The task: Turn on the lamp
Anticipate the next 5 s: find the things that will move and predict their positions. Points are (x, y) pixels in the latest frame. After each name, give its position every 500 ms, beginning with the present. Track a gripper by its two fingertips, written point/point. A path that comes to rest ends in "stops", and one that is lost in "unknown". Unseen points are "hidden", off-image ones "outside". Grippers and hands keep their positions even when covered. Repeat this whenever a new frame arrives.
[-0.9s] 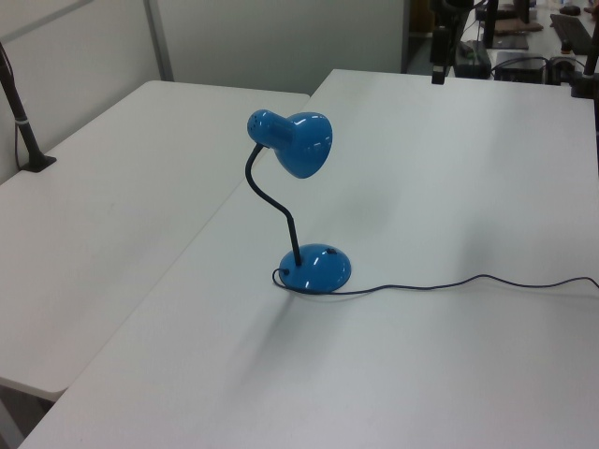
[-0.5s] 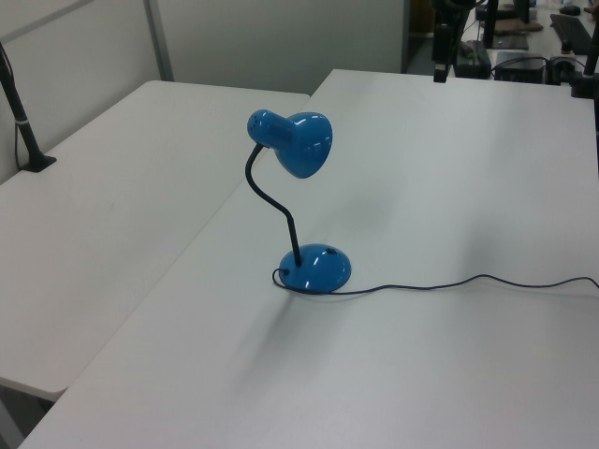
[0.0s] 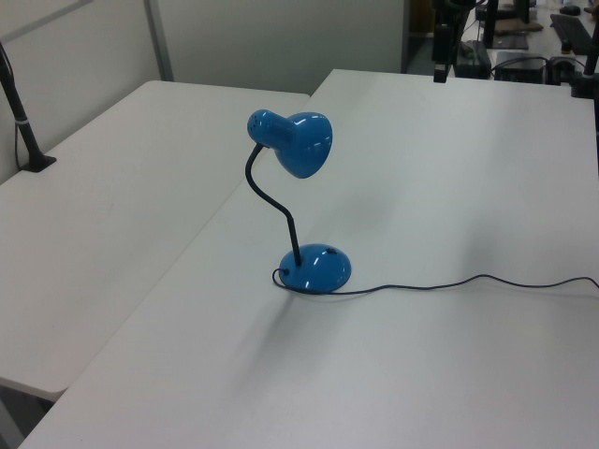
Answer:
gripper: (450, 65)/(440, 82) (450, 64)/(440, 81) (451, 71)/(458, 88) (451, 120)/(456, 128) (429, 174)/(429, 174) (389, 208)/(389, 209) (361, 227)/(361, 227) (337, 239)/(337, 239) (328, 245)/(328, 245) (327, 250)/(327, 250) (324, 250)/(324, 250)

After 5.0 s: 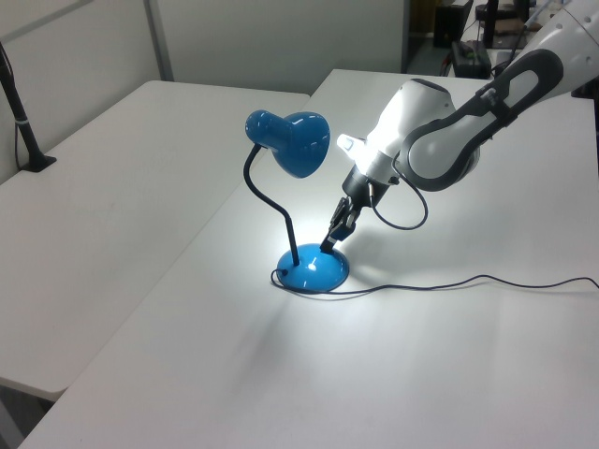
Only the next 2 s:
gripper: (324, 250)/(324, 250) (343, 252)/(343, 252) (410, 196)/(410, 197) (450, 105)/(447, 116) (452, 50)/(442, 66)

